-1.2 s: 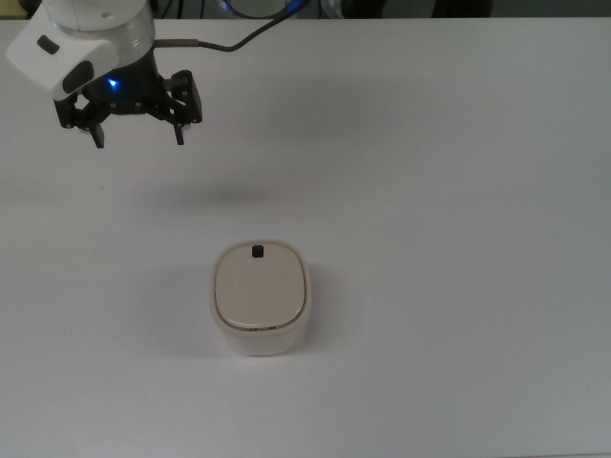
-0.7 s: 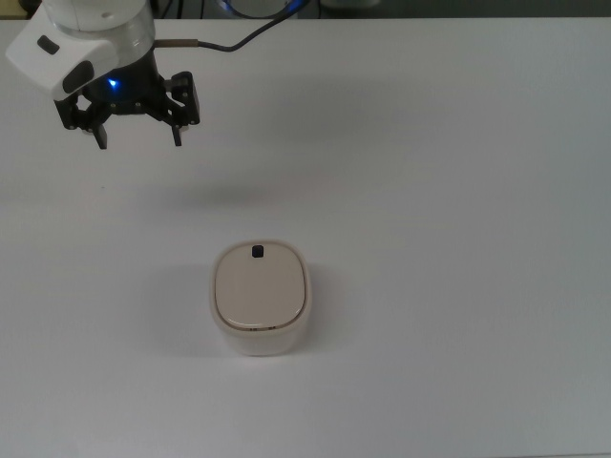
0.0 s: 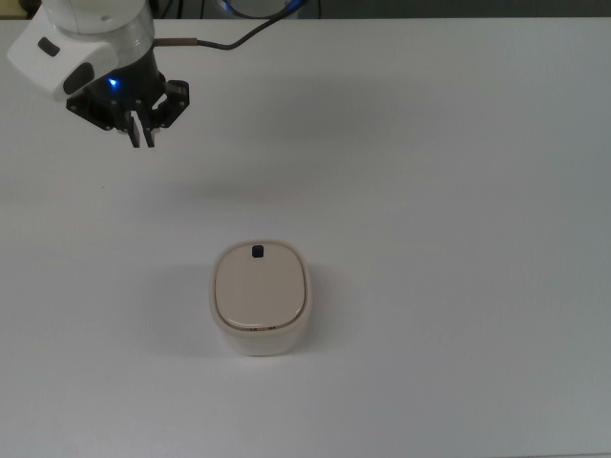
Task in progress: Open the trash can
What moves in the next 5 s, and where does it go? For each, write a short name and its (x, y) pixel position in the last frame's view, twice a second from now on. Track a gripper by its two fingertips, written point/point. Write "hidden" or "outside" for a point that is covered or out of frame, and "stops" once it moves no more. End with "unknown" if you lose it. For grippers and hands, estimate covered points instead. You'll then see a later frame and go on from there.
beige trash can lid: (260, 286) (260, 286) (260, 286) (260, 286) (260, 286) (260, 291) (261, 304) stops
gripper: (137, 143)/(152, 142) (153, 144)/(154, 144) (206, 195)/(207, 195) (246, 259)/(247, 259) (255, 272)/(256, 271) (233, 254)/(233, 254) (167, 179)/(195, 175) (93, 122)/(162, 119) (84, 120)/(160, 119) stops

